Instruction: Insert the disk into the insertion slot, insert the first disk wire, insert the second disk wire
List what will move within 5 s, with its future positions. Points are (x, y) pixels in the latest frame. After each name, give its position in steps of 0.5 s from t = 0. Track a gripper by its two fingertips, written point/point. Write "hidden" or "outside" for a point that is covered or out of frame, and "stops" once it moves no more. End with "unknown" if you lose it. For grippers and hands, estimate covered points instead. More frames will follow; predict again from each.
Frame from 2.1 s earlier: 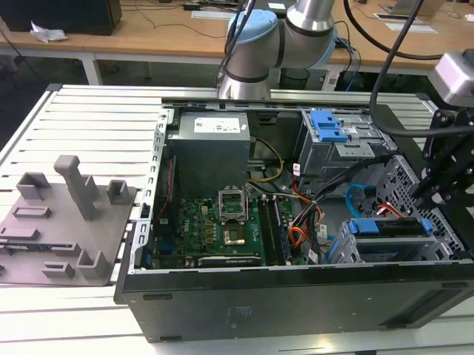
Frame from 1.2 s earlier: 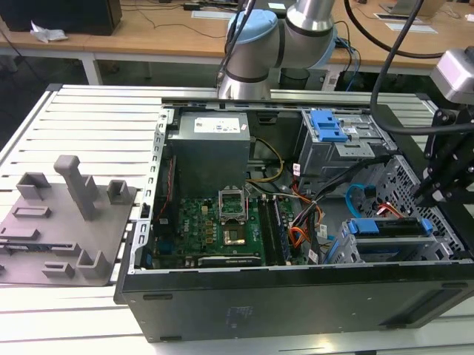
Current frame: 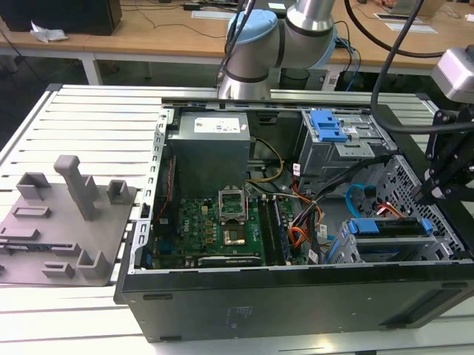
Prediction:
gripper: (424, 196)/(424, 196) (420, 197)/(420, 197) (408, 198)/(408, 198) (397, 199)/(397, 199) (394, 200)/(394, 201) (394, 200)/(394, 201) (393, 200)/(394, 201) (393, 199)/(394, 202) (390, 192)/(397, 210) (388, 193)/(399, 210) (387, 189)/(398, 205)

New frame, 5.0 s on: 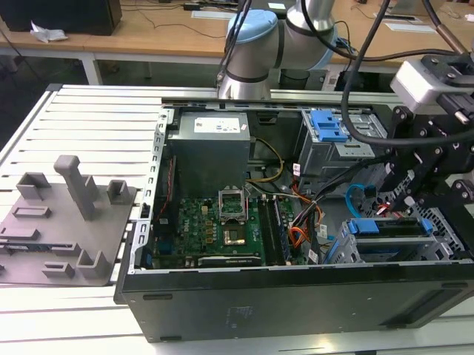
gripper: (387, 189)/(398, 205) (383, 179)/(394, 195) (379, 172)/(389, 187) (378, 169)/(388, 184) (377, 169)/(387, 184) (376, 169)/(386, 184) (374, 170)/(385, 184) (374, 179)/(385, 193) (369, 181)/(380, 195) (367, 186)/(378, 200) (366, 186)/(377, 200)

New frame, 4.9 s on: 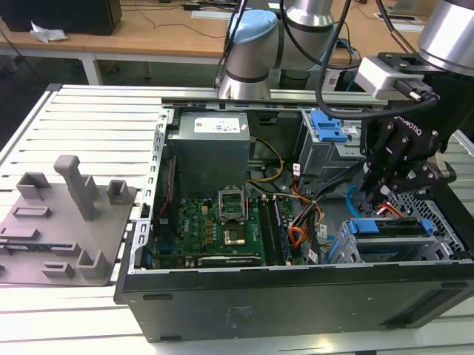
blue SATA cable: (358, 198) (357, 199) (357, 200) (359, 204) (360, 207) (362, 207) (363, 206) (364, 206) (366, 205) (368, 205) (370, 205)
gripper: (366, 186)/(378, 200) (370, 191)/(373, 195) (370, 192)/(373, 195) (375, 201)/(378, 204) (380, 211)/(383, 215) (380, 211)/(383, 215) (379, 211)/(382, 215) (378, 209)/(380, 213) (377, 208)/(379, 212) (379, 209)/(380, 213) (385, 212)/(386, 216)

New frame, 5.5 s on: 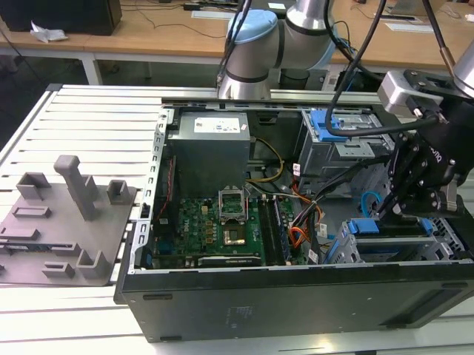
gripper: (388, 211)/(390, 215) (392, 210)/(394, 214) (394, 210)/(395, 214) (394, 212)/(396, 216) (395, 213)/(396, 217) (393, 216)/(395, 220) (392, 215)/(395, 221) (397, 208)/(400, 216) (404, 204)/(404, 204) (400, 194)/(400, 195) (394, 196)/(394, 196)

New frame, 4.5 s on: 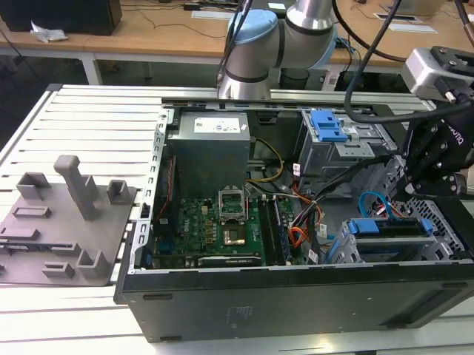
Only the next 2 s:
gripper: (400, 194)/(400, 195) (394, 196)/(394, 196) (390, 200)/(390, 201) (385, 201)/(385, 201) (389, 201)/(389, 201)

